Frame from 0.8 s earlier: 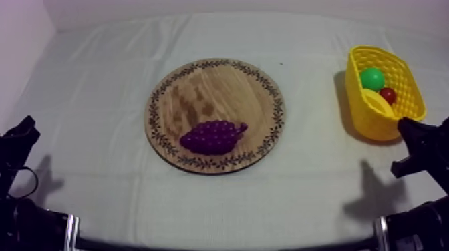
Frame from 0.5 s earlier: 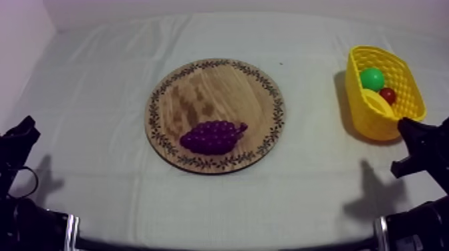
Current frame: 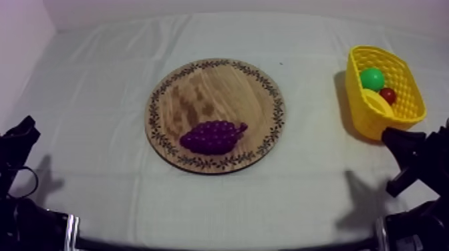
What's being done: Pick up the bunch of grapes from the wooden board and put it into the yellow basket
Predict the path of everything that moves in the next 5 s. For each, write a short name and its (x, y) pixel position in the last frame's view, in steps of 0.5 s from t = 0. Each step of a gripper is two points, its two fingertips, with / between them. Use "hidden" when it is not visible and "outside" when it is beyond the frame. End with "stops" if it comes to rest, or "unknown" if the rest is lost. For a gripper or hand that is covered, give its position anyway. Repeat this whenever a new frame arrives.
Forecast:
purple bunch of grapes: (212, 137) (212, 137) (212, 137) (212, 137) (212, 137) (212, 137) (212, 137) (212, 137) (212, 137) (212, 138) (212, 126)
robot's right gripper: (389, 135)/(390, 135) (382, 136)/(382, 135) (356, 93)/(356, 93) (283, 79)/(284, 78) (229, 66)/(229, 65) (225, 90)/(228, 42) (233, 123)/(234, 67) (233, 146)/(232, 96) (225, 154)/(225, 108) (220, 157)/(221, 113) (220, 146)/(222, 114)

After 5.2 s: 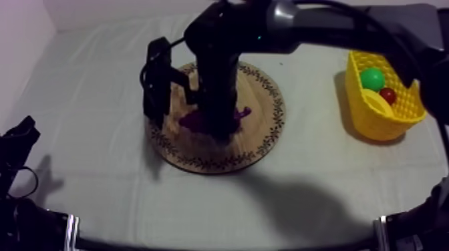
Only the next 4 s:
purple bunch of grapes: (213, 120) (217, 71) (267, 29) (331, 50) (396, 71) (376, 99) (374, 108) stops
robot's right gripper: (220, 134)/(222, 101) (227, 89)/(231, 52) (267, 48)/(282, 19) (350, 41)/(372, 28) (386, 75)/(409, 67) (381, 81)/(412, 73) (398, 72)/(417, 65) (409, 90)/(411, 89) (402, 118)/(403, 118)

